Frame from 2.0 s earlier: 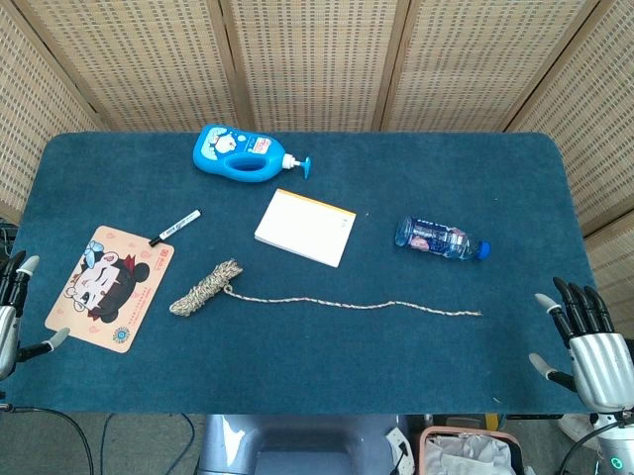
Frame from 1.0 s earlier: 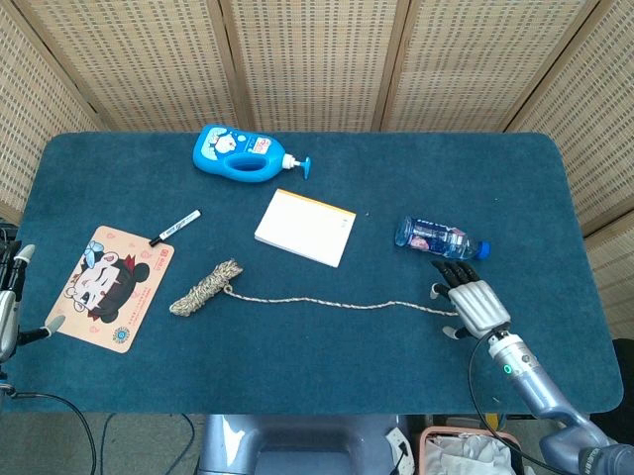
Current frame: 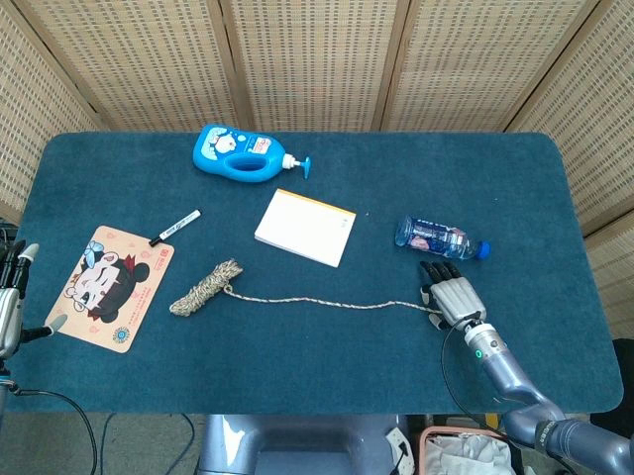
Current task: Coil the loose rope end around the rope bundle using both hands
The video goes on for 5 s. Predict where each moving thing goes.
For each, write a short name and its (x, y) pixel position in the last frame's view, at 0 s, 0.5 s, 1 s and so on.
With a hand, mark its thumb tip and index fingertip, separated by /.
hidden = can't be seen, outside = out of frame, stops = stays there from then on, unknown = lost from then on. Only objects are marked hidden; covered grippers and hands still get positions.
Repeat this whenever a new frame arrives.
beige braided rope bundle: (224, 284) (224, 284) (224, 284) (224, 284) (224, 284) (224, 284) (224, 284) (222, 279) (218, 270) (223, 259) (256, 248)
left robot hand: (65, 316)/(37, 245) (67, 317)/(40, 246) (75, 316)/(49, 246) (88, 316)/(68, 244) (160, 311)/(153, 242) (196, 319)/(188, 256) (203, 315)/(196, 270) (201, 305)/(196, 276) (196, 292)/(192, 268) (200, 274)/(200, 252) (229, 254)/(235, 235)
right robot hand: (431, 315)/(426, 302) (436, 313)/(433, 305) (437, 313)/(435, 306) (439, 314)/(437, 307) (438, 316)/(436, 309) (439, 315)/(437, 309) (439, 315)/(437, 309) (438, 315)/(436, 309) (438, 315)/(436, 309) (435, 315)/(433, 309) (419, 313)/(417, 307)

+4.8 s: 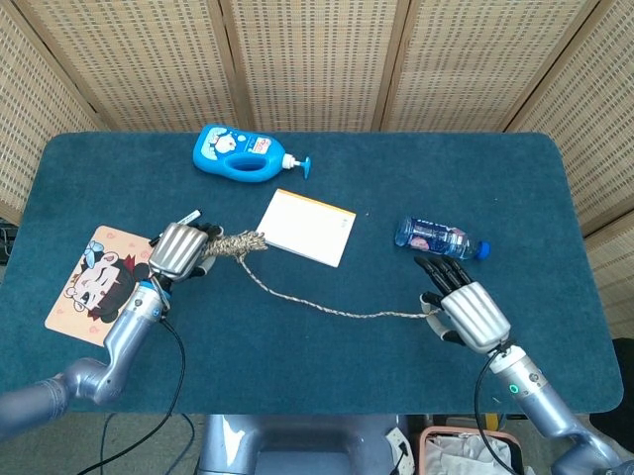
beige braided rope bundle: (242, 247) (277, 249) (301, 256) (310, 256) (310, 270) (315, 280) (322, 265) (327, 232) (327, 205) (315, 183) (312, 188)
left robot hand: (214, 256)/(220, 236) (252, 251)/(259, 234) (268, 260)/(277, 243) (279, 265)/(287, 249) (285, 279)/(296, 262) (290, 288)/(302, 267) (296, 274)/(308, 251) (304, 244)/(314, 218) (308, 217)/(312, 188) (294, 195)/(296, 166) (291, 199)/(293, 173)
right robot hand: (428, 317)/(426, 311) (406, 308)/(404, 301) (381, 250)/(379, 243) (360, 192)/(358, 184) (369, 125)/(367, 117) (389, 126)/(389, 119) (405, 155)/(406, 149) (412, 198)/(413, 192) (408, 244)/(406, 237) (397, 282)/(395, 275) (372, 307)/(369, 299)

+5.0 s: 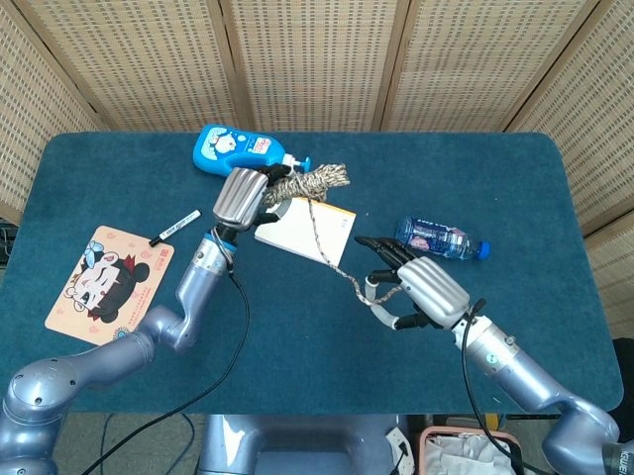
beige braided rope bundle: (312, 188) (318, 211) (325, 239) (329, 248) (331, 246) (335, 257) (338, 274) (340, 267) (339, 242) (327, 207) (321, 201)
left robot hand: (291, 199)/(293, 173) (299, 219)/(304, 192) (306, 246)/(314, 226) (309, 256)/(318, 237) (314, 256)/(320, 236) (319, 267)/(326, 247) (320, 280)/(331, 260) (321, 274)/(332, 252) (320, 252)/(329, 227) (308, 219)/(312, 191) (303, 212)/(306, 184)
right robot hand: (372, 307)/(369, 299) (343, 282)/(341, 274) (332, 238)/(330, 230) (329, 206)/(328, 198) (314, 205)/(313, 198) (315, 190)/(314, 183) (346, 176)/(346, 169) (370, 188)/(370, 182) (380, 214)/(380, 208) (379, 246)/(379, 240) (366, 276)/(365, 263)

